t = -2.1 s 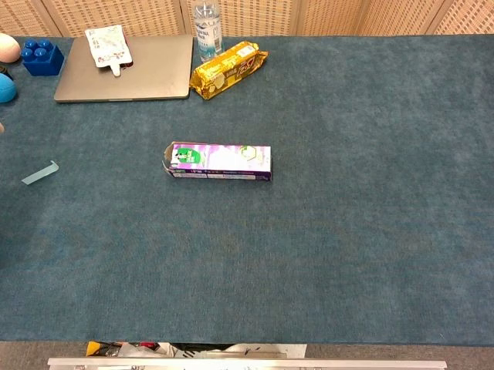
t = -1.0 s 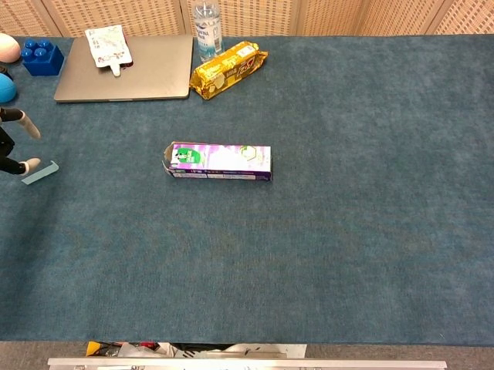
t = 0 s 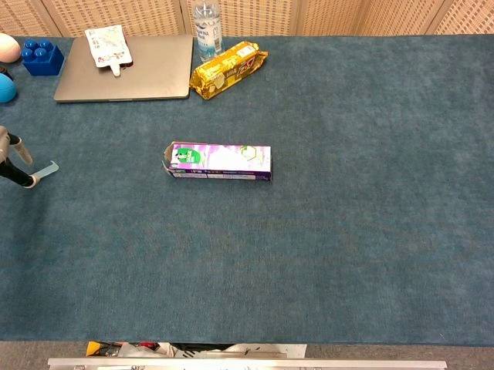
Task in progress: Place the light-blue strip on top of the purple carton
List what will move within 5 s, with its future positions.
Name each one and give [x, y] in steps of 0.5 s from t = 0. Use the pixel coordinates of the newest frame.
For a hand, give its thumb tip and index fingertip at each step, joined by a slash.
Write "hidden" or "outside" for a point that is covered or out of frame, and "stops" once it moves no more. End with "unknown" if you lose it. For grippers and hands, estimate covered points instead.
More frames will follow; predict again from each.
light-blue strip: [41, 173] [41, 173] [41, 173] [41, 173] [41, 173] [41, 171] [44, 165] [73, 138] [134, 139] [178, 147] [195, 153]
five-fingered robot hand: [39, 177]/[31, 163] [37, 180]/[28, 170] [40, 179]/[32, 171] [40, 177]/[33, 172] [39, 175]/[33, 173] [40, 175]/[35, 173] [45, 170]/[40, 168] [73, 144]/[68, 141] [132, 144]/[129, 141] [174, 150]/[172, 147] [191, 155]/[188, 152]

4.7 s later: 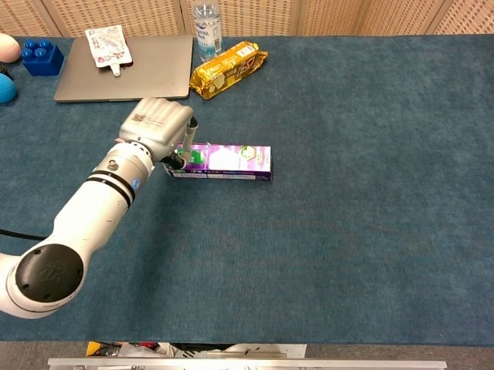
light-blue strip: [193, 151] [198, 154] [197, 155] [199, 159] [199, 161] [198, 162] [198, 162] [200, 162] [203, 161] [207, 160] [208, 160]
five-fingered robot hand: [188, 153]/[186, 151] [193, 156]/[191, 153] [193, 156]/[192, 153] [199, 153]/[201, 146] [199, 155]/[205, 149] [199, 161]/[208, 156] [198, 163]/[208, 157] [198, 163]/[208, 157] [204, 161]/[213, 155] [209, 158]/[218, 154] [209, 158]/[218, 152]

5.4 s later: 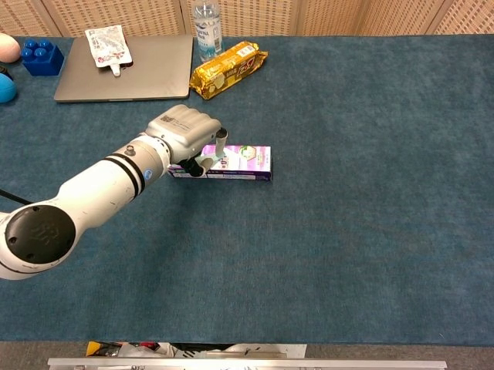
five-fingered robot hand: [211, 160]/[218, 155] [213, 156]/[221, 152] [217, 158]/[224, 155] [221, 158]/[227, 154] [220, 158]/[227, 155] [217, 157]/[224, 153] [216, 156]/[223, 151] [216, 160]/[223, 156] [219, 160]/[225, 157] stops

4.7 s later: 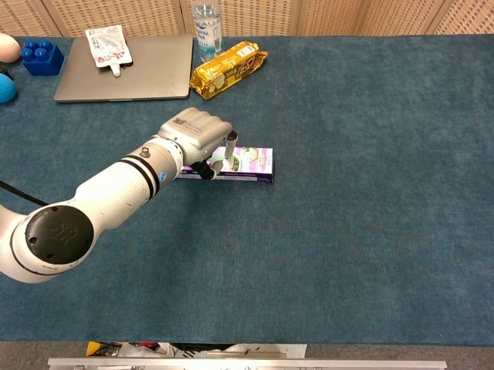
five-fingered robot hand: [221, 162]/[228, 158] [220, 156]/[227, 152] [220, 158]/[227, 153] [218, 156]/[225, 151] [216, 155]/[223, 150] [212, 155]/[220, 150] [211, 159]/[218, 154] [213, 163]/[219, 159] [215, 166]/[222, 162] [211, 153]/[218, 148] [172, 121]/[181, 110]

